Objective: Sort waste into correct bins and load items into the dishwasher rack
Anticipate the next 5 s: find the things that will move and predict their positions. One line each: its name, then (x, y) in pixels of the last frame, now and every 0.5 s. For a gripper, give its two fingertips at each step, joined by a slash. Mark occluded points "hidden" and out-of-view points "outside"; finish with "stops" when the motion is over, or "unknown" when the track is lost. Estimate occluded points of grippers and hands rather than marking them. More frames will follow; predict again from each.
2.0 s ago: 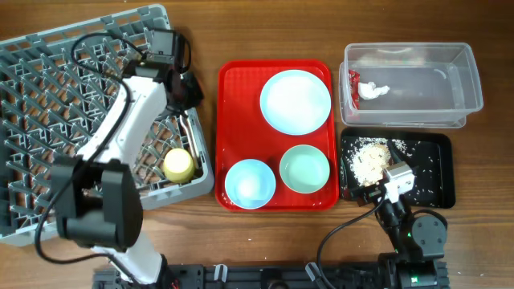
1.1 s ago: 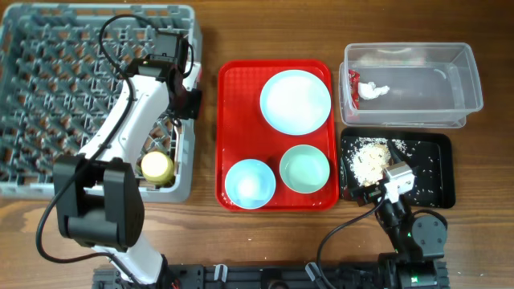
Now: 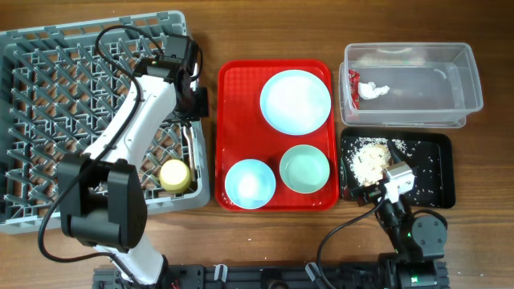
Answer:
grey dishwasher rack: (100, 120) (98, 116) (98, 113) (99, 109) stops
yellow cup: (175, 176) (170, 175) (168, 174) (165, 173) stops
light blue bowl: (250, 184) (250, 184) (250, 184) (250, 184) (250, 184) (250, 184) (238, 175) (176, 128) (141, 100) (143, 100) (146, 100)
robot's left gripper: (193, 115)/(194, 115) (192, 115)/(193, 115) (192, 115)/(192, 115) (191, 115)/(192, 115) (171, 122)/(210, 121) (220, 146)/(241, 145) (225, 191)/(226, 190) (141, 120)/(141, 120) (126, 101)/(126, 101) (128, 107)/(128, 107) (125, 106)/(125, 106)

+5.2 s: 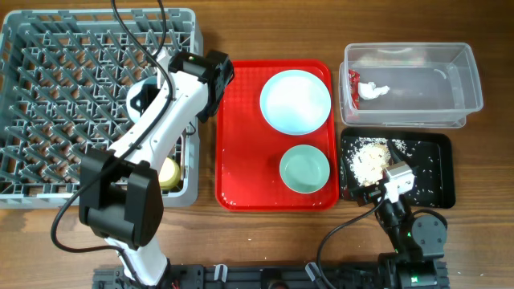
light blue bowl: (147, 100) (141, 101) (140, 101) hidden hidden (173, 120) stops
light green bowl: (304, 169) (304, 169) (304, 169) (304, 169) (304, 169) (304, 169) (294, 174) hidden hidden (117, 108) (129, 115)
robot's left gripper: (133, 105)/(133, 105) (124, 98)/(124, 98) (130, 99)/(130, 99) (132, 102)/(137, 104) (146, 102)/(185, 103) (266, 144)/(294, 146) (271, 174)/(271, 174) (119, 106)/(119, 106) (89, 114)/(89, 114) (110, 113)/(113, 112) (124, 102)/(165, 87)

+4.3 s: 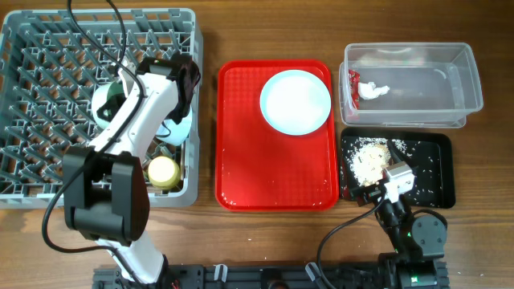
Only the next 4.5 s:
light green bowl: (112, 105) (124, 112) (137, 119) (147, 124) stops
light blue plate: (296, 102) (296, 102) (296, 102) (291, 110) (165, 91) (68, 82) (66, 93) (81, 97) (97, 101) (97, 101)
robot's left gripper: (101, 115)/(101, 115) (109, 119)/(136, 118) (238, 97)/(266, 92) (261, 120)/(267, 119) (137, 87)/(137, 87) (25, 104)/(25, 104) (65, 93)/(65, 93) (41, 75)/(91, 79) (111, 160)/(169, 165) (126, 153)/(180, 169)

